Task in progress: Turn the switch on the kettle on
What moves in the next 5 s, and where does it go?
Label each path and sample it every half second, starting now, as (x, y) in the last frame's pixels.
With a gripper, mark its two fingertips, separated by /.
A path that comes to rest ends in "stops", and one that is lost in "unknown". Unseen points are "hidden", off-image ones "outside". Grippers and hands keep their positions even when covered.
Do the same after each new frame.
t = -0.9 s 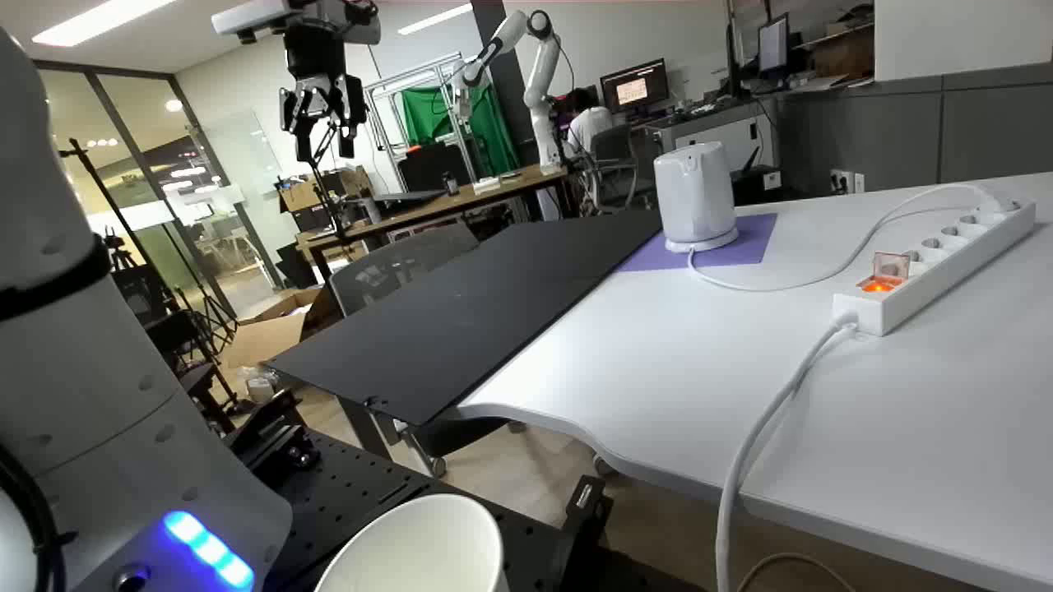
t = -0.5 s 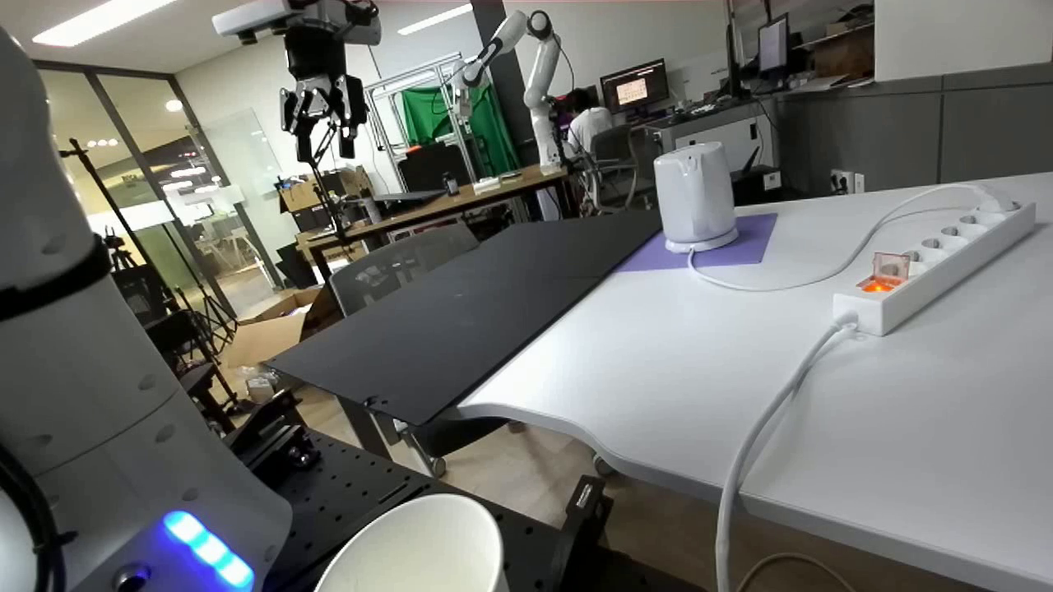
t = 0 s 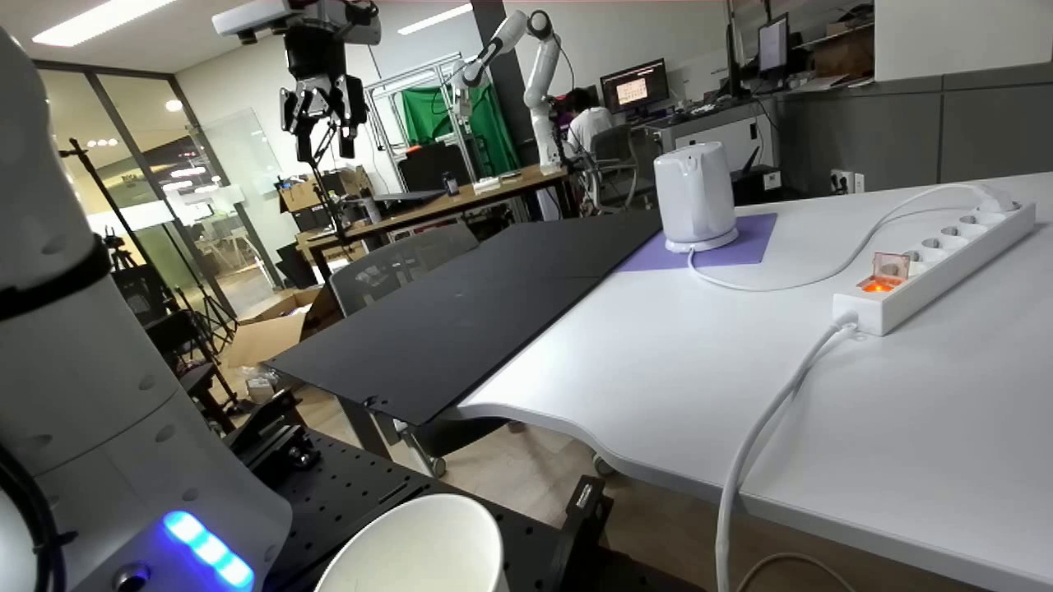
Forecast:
gripper: (349, 157)/(308, 161) (352, 156)/(311, 161) (439, 142)/(393, 154) (547, 137)/(524, 145) (614, 112)/(613, 113) (616, 112)/(616, 112) (620, 115)/(620, 115) (678, 125)/(678, 125) (681, 157)/(680, 157) (680, 161)/(679, 161) (691, 148)/(690, 149)

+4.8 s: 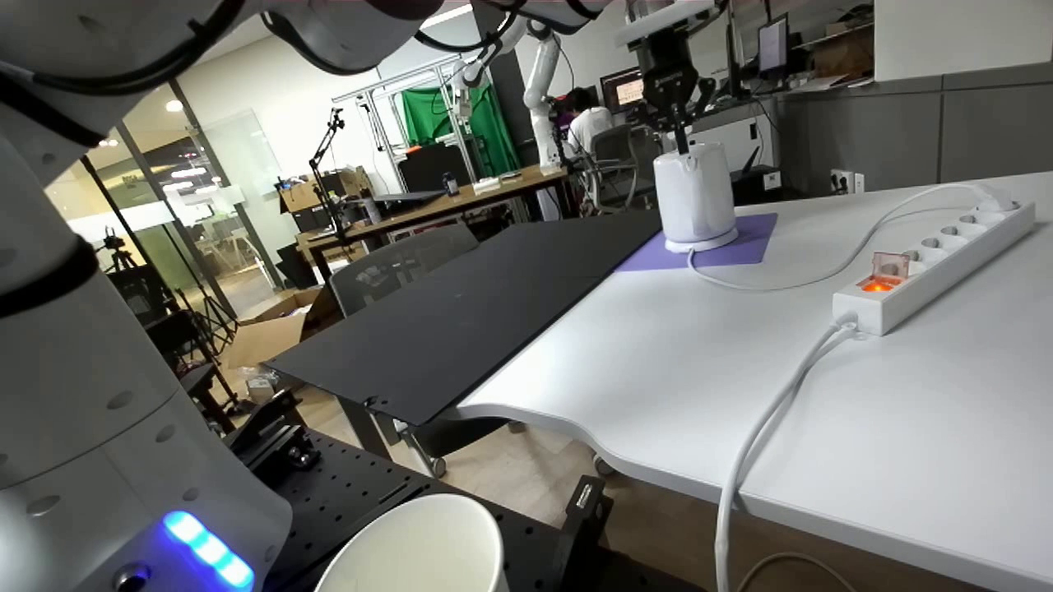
gripper: (685, 154)/(684, 154) (697, 145)/(696, 145) (694, 153)/(694, 154) (693, 156)/(693, 156) (689, 158)/(688, 159) (689, 159)/(688, 159) (691, 154)/(691, 154) (681, 117)/(680, 118) (670, 78)/(669, 78) (683, 67)/(656, 81) (693, 55)/(643, 82)

